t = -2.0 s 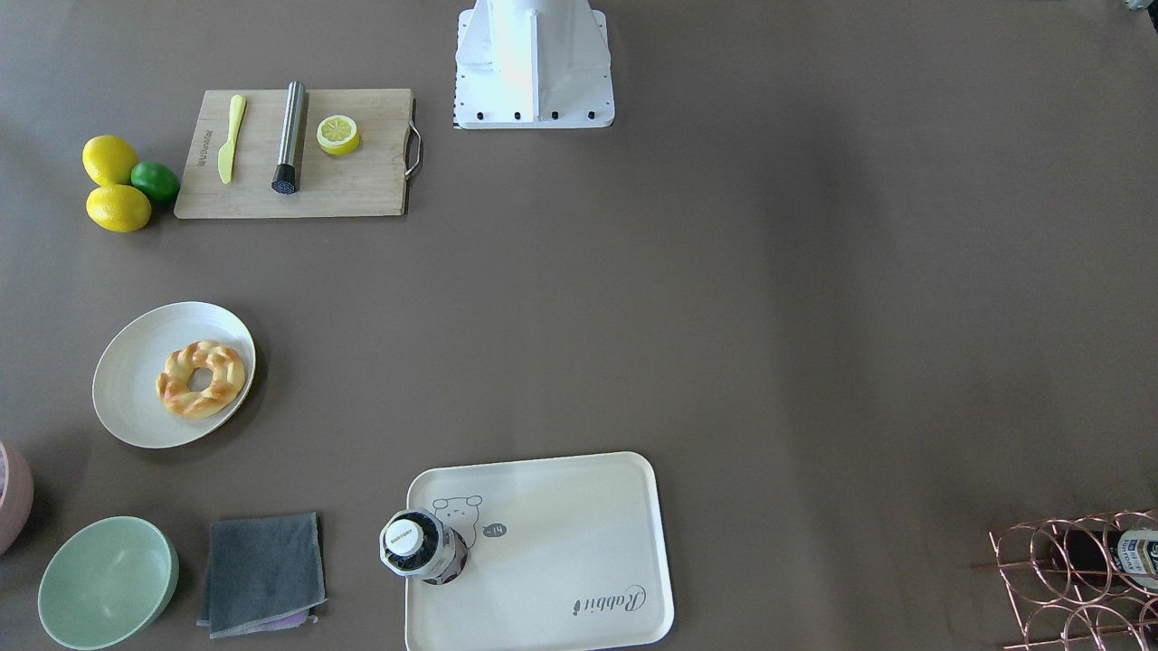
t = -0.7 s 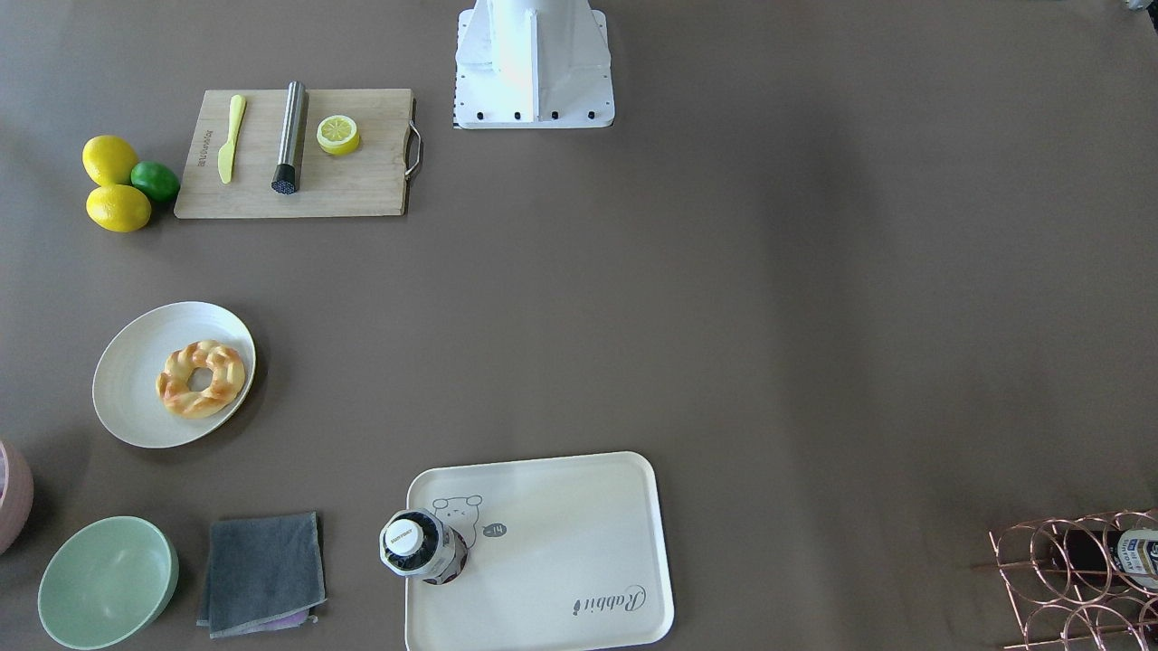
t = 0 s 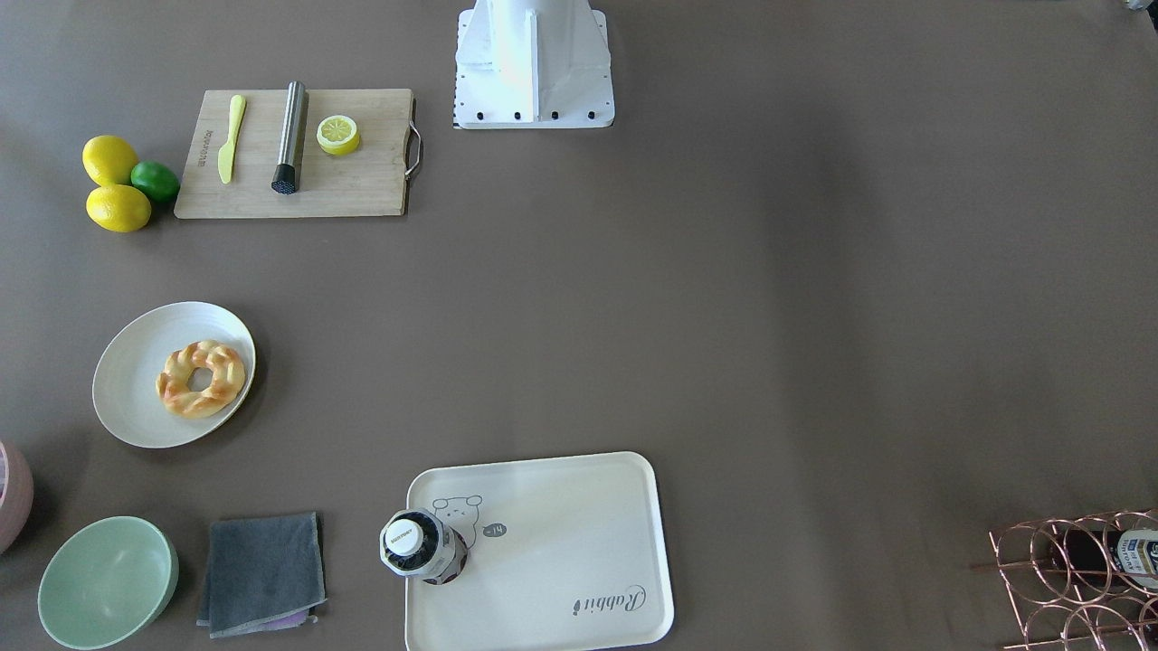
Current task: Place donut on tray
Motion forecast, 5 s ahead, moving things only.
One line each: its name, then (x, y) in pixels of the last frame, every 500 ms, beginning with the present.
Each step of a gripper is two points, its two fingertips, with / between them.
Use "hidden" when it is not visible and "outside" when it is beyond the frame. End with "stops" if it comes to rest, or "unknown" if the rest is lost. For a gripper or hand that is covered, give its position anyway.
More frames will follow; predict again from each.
white round plate: (174, 374) (174, 374) (174, 374) (174, 374) (174, 374) (174, 374) (174, 374) (198, 369) (262, 357) (343, 331) (472, 270)
golden twisted donut: (201, 378) (201, 378) (201, 378) (201, 378) (201, 378) (201, 378) (201, 378) (225, 373) (290, 360) (370, 335) (495, 273)
robot's right gripper: outside (31, 307)/outside (77, 316)/outside (93, 318)/(13, 331) (116, 352)/(42, 359) (120, 371)/(51, 375) (132, 371)/(76, 370) (113, 371)/(109, 371) (147, 363)/(144, 363) (275, 342)/(272, 342) (441, 280)/(439, 281)

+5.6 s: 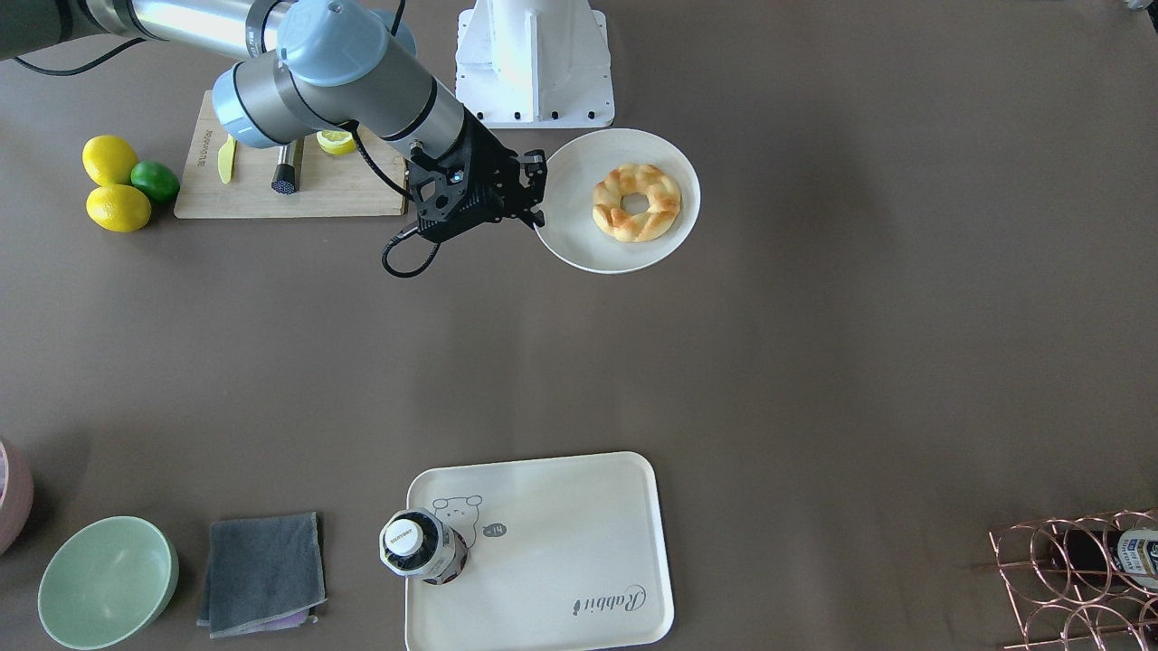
white round plate: (617, 201) (690, 171) (760, 150) (803, 179) (801, 216) (804, 241) (822, 229) (826, 227) (827, 229) (827, 235) (827, 240)
golden twisted donut: (635, 203) (706, 175) (774, 156) (818, 186) (816, 224) (818, 250) (836, 238) (839, 236) (839, 238) (838, 244) (836, 250)
robot's left gripper: outside outside/(1140, 231) outside/(1102, 241) (1067, 258)/(1014, 245) (1012, 247)/(965, 234) (952, 250)/(904, 240) (933, 253)/(895, 245) (924, 250)/(891, 241) (911, 247)/(890, 240) (899, 244)/(897, 243) (899, 246)/(898, 245)
robot's right gripper: (542, 223)/(539, 224) (614, 185)/(612, 186) (683, 168)/(681, 169) (724, 189)/(721, 190) (712, 239)/(709, 239) (723, 245)/(720, 245) (740, 232)/(737, 232) (744, 229)/(741, 229) (742, 231)/(739, 232) (739, 233)/(736, 234) (759, 223)/(732, 228)

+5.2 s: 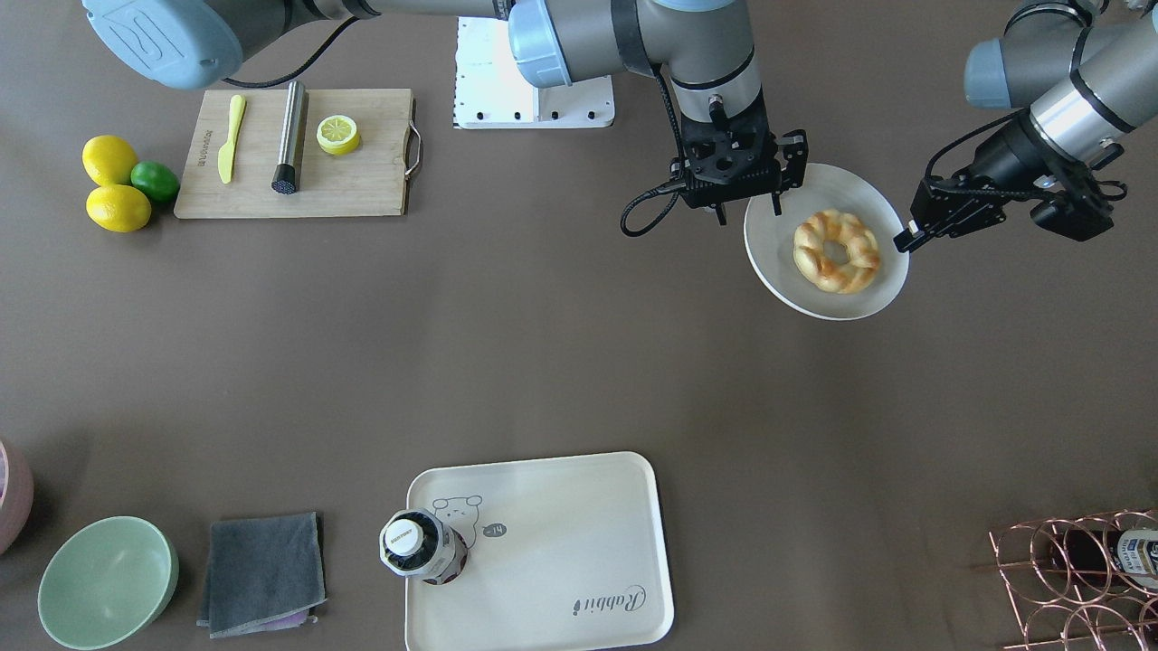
white round plate: (827, 242) (815, 290) (761, 410) (703, 526) (629, 547) (573, 562) stops
golden twisted donut: (836, 251) (824, 299) (774, 416) (719, 528) (647, 548) (592, 563) stops
robot's left gripper: (900, 250)/(898, 249) (890, 292)/(888, 292) (847, 413)/(845, 413) (783, 497)/(781, 497) (692, 520)/(690, 521) (649, 518)/(647, 519) (716, 478)/(673, 491) (868, 388)/(811, 396) (1119, 303)/(1055, 301) outside outside
robot's right gripper: (774, 212)/(727, 221) (782, 190)/(706, 206) (664, 264)/(593, 278) (505, 333)/(438, 350) (351, 352)/(286, 375) (271, 347)/(207, 373) (265, 345)/(201, 372) (251, 346)/(187, 371) (149, 364)/(79, 382) outside outside

